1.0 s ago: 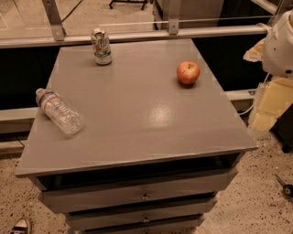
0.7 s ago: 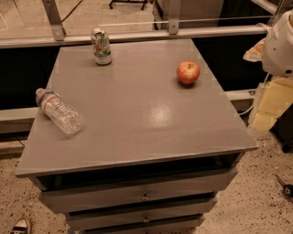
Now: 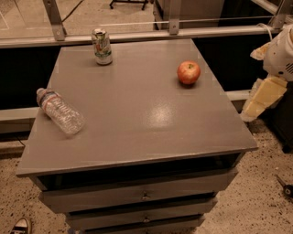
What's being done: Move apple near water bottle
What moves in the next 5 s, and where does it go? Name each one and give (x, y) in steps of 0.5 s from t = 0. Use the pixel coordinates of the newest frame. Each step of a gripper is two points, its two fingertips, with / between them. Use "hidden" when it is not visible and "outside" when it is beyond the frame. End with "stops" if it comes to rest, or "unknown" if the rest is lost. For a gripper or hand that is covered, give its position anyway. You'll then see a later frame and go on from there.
red apple: (188, 73) (188, 73) (188, 73) (188, 73) (188, 73) (186, 72) (185, 69) (163, 72) (141, 75) (117, 89) (106, 98)
robot gripper with yellow fingers: (244, 119)/(251, 55) (228, 102)/(243, 50) (206, 88)/(228, 50) (193, 85)/(212, 55) (180, 84)/(190, 64) (177, 81)/(183, 67) (176, 79)/(181, 64) (156, 83)/(160, 66) (136, 87)/(139, 68) (113, 103)/(114, 81) (103, 113)/(103, 90)

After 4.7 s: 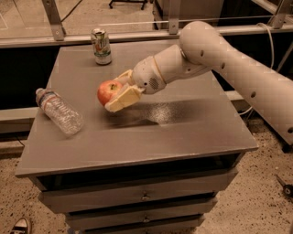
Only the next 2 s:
red apple: (111, 94) (103, 101) (98, 106) (96, 109) (96, 110)
robot gripper with yellow fingers: (107, 108)/(108, 86) (100, 115)/(100, 92) (96, 120)/(95, 97) (96, 125)/(95, 96) (104, 129)/(100, 86)

